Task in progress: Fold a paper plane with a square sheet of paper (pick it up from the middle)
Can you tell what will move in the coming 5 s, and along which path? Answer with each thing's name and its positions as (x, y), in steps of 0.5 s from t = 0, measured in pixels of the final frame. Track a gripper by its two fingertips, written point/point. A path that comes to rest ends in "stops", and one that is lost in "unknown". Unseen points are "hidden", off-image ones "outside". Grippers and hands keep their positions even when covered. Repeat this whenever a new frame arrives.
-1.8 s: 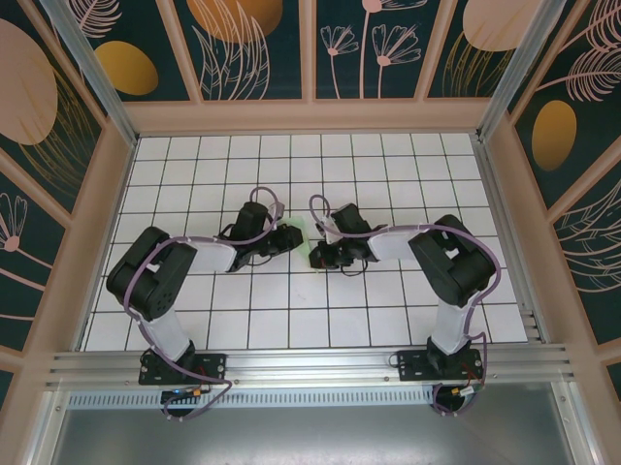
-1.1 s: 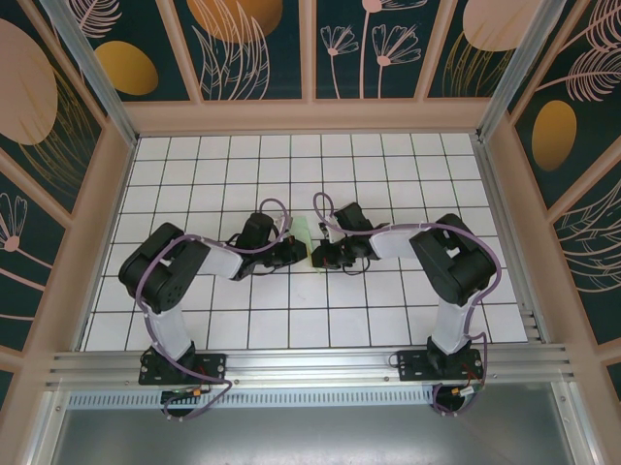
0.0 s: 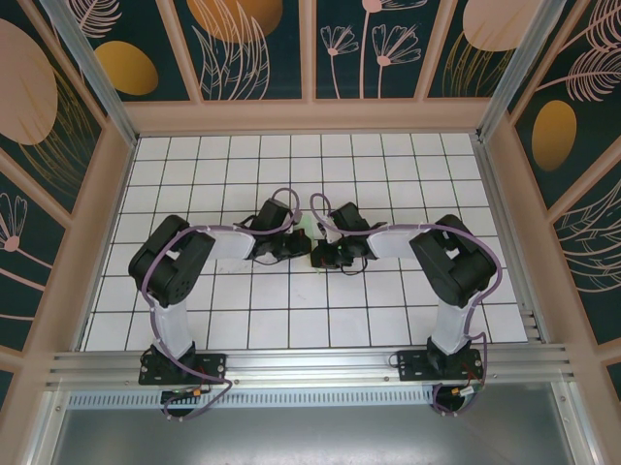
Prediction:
robot's left gripper: (309, 249)/(310, 248) (293, 228)/(294, 228) (292, 227)/(294, 227) (276, 212)/(278, 212) (273, 207)/(275, 206) (311, 242)/(311, 241) (309, 244)/(310, 244) (290, 225)/(291, 225) (263, 208)/(265, 207) (253, 207)/(265, 201) (286, 221)/(311, 215)
robot's right gripper: (313, 265)/(314, 265) (313, 265)/(314, 265) (313, 265)/(314, 265) (313, 264)/(314, 264) (313, 264)/(314, 264) (314, 264)/(314, 264) (314, 264)/(314, 264) (314, 264)/(314, 264) (313, 263)/(314, 263) (315, 225)/(331, 227) (360, 221)/(384, 230)

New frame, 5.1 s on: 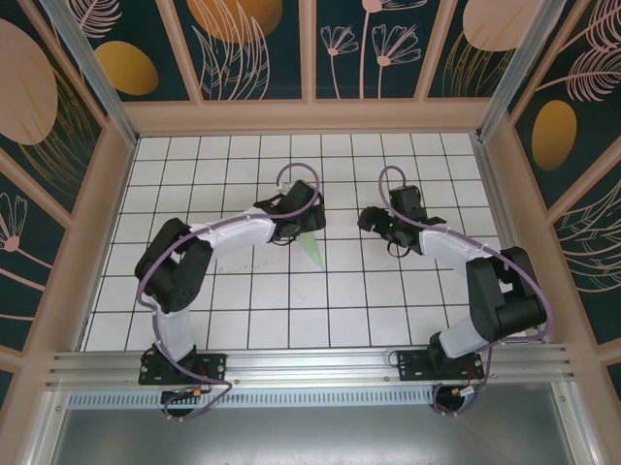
light green folded paper: (304, 236) (305, 236) (302, 236) (322, 217) (338, 205) (333, 223) (328, 240) stops
robot's left gripper: (290, 222)/(316, 217) (292, 233)/(309, 232) (296, 232)/(302, 232) (303, 214)/(304, 214) (327, 204)/(328, 204) (322, 228)/(322, 228) (319, 232)/(320, 231) (315, 232)/(316, 232) (310, 238)/(310, 238) stops
robot's right gripper: (365, 221)/(389, 231) (370, 223)/(394, 233) (369, 224)/(393, 234) (369, 220)/(393, 231) (370, 209)/(384, 219) (341, 223)/(350, 228) (328, 224)/(339, 229) (331, 230)/(343, 236) (327, 236)/(340, 242) stops

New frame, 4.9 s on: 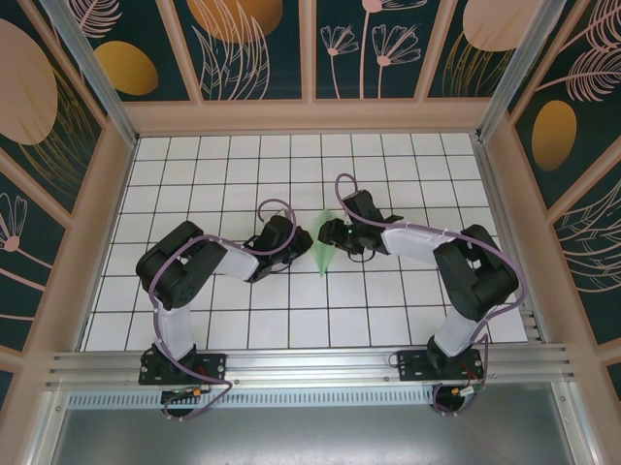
light green folded paper: (324, 240) (324, 240) (324, 240) (324, 240) (323, 240) (323, 240) (327, 234) (331, 227) (327, 221) (323, 210) (321, 198)
robot's left gripper: (309, 238)/(309, 238) (309, 239)/(309, 238) (310, 239)/(310, 238) (311, 239)/(311, 239) (310, 238)/(310, 238) (309, 239)/(310, 239) (299, 236)/(309, 229) (265, 233)/(286, 219) (262, 235)/(284, 221) (248, 237)/(273, 221) (241, 239)/(267, 222)
robot's right gripper: (322, 237)/(336, 243) (321, 240)/(335, 246) (317, 250)/(329, 255) (316, 250)/(328, 254) (316, 249)/(329, 253) (325, 250)/(331, 252) (330, 242)/(331, 242) (332, 235)/(334, 235) (329, 233)/(332, 233) (321, 213)/(321, 213) (322, 209)/(324, 209)

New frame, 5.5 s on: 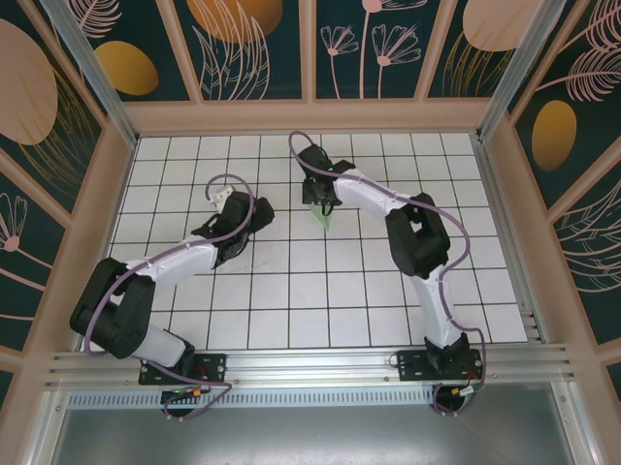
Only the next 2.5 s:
robot's left gripper: (233, 223)/(262, 207) (173, 198)/(204, 179) (147, 227)/(180, 211) (157, 216)/(191, 207) stops
robot's right gripper: (312, 196)/(330, 196) (379, 152)/(414, 163) (434, 207)/(465, 222) (427, 206)/(460, 215) (421, 207)/(453, 213) (420, 206)/(453, 212)

